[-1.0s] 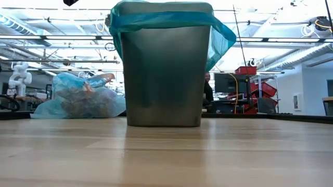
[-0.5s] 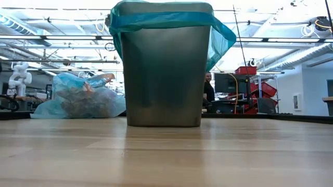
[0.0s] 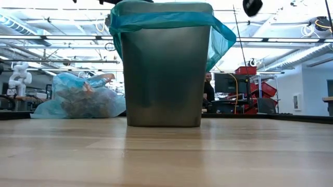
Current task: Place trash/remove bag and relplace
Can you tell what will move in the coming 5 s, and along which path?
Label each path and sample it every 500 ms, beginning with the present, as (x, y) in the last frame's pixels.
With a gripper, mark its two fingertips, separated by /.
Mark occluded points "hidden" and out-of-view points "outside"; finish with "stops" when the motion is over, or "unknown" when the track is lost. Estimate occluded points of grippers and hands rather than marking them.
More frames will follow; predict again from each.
left gripper: (153, 2)/(151, 2) (128, 21)/(126, 21) (102, 41)/(101, 40) (95, 62)/(94, 61) (95, 68)/(94, 67) stops
right gripper: outside outside (261, 26)/(262, 25) (257, 45)/(258, 43) (254, 51)/(255, 49) stops

